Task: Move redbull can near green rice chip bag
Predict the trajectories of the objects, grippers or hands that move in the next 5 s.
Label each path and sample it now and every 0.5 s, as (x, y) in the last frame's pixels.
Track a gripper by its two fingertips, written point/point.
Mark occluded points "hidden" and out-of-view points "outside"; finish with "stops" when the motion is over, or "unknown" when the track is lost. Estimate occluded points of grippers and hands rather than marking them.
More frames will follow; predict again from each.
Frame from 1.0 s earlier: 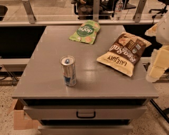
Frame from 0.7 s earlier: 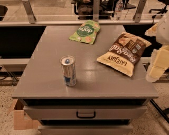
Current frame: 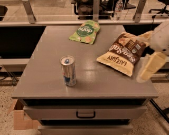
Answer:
silver and blue Red Bull can: (69, 71) (69, 71) (69, 71) (69, 71) (69, 71) (69, 71) (69, 71) (69, 71) (69, 71) (47, 97) hidden
white robot gripper with yellow fingers: (135, 38)/(139, 80) (117, 41)/(117, 76) (105, 41)/(105, 73) (104, 42)/(104, 73) (100, 44)/(99, 76) (91, 46)/(89, 78) (86, 45)/(83, 79) (81, 49)/(76, 85) (72, 55)/(67, 95) (50, 65)/(43, 91) (38, 71)/(34, 84)

